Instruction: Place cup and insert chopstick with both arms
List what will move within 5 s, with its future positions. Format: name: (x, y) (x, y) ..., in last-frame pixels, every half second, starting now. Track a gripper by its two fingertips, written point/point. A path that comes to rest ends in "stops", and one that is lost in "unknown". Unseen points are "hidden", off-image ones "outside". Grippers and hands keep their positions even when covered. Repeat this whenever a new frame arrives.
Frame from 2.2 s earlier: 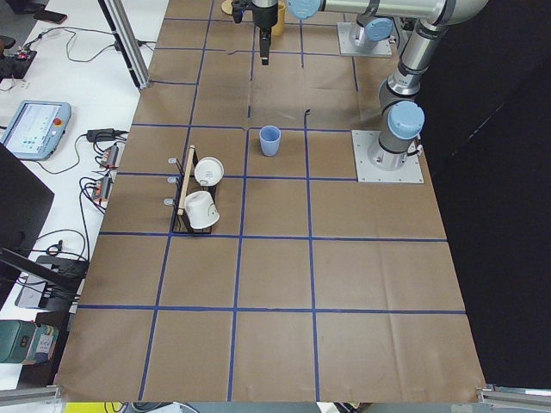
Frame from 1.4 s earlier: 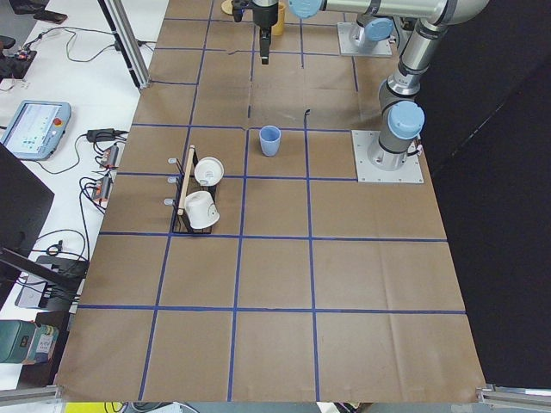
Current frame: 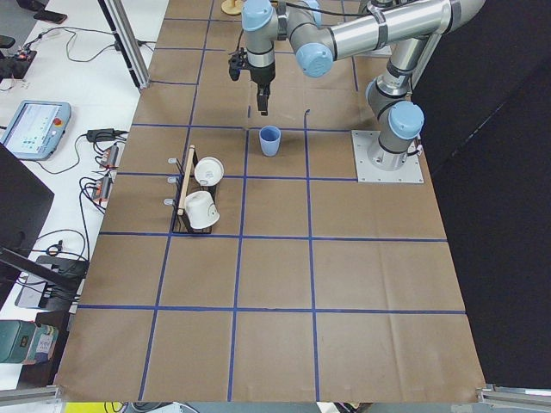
light blue cup: (270, 141) (270, 141) (270, 141) (270, 141) (270, 141) (270, 140) (269, 127) (267, 114) (264, 99) (255, 80) (248, 65)
robot's left gripper: (265, 115)/(267, 96) (269, 136)/(271, 118) (269, 146)/(271, 128) (270, 152)/(272, 134) (271, 152)/(272, 139) (270, 146)/(270, 145) (269, 139)/(269, 138) (271, 123)/(271, 122) (267, 103)/(267, 102) (258, 79)/(258, 78) (250, 66)/(250, 65)
robot's right gripper: outside outside outside outside outside stops

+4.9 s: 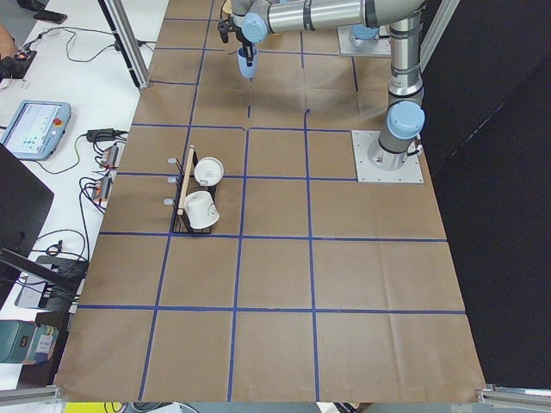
light blue cup: (248, 64) (248, 69) (249, 74) stops
pink chopstick: hidden hidden hidden hidden hidden hidden hidden (241, 21) (242, 30) (244, 40) (245, 49)
robot's left gripper: (251, 67)/(250, 66) (251, 71)/(251, 71) (251, 78)/(251, 77) (251, 81)/(250, 73) (248, 74)/(247, 60) (256, 60)/(254, 45) (266, 54)/(265, 38) (264, 60)/(265, 45) (263, 67)/(263, 51) (267, 65)/(267, 48) (268, 65)/(268, 48)
robot's right gripper: outside outside outside outside outside outside outside outside (241, 10)/(241, 9) (242, 19)/(243, 18) (243, 25)/(243, 25)

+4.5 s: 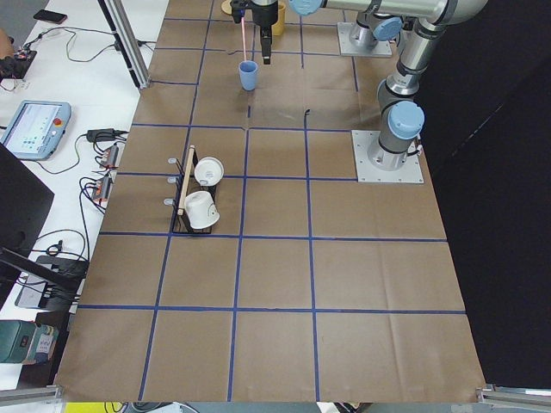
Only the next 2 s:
pink chopstick: (244, 40) (245, 49) (246, 57) stops
robot's right gripper: (242, 19)/(243, 18) (243, 25)/(243, 24) (241, 28)/(243, 24) (239, 25)/(241, 16) (247, 6)/outside

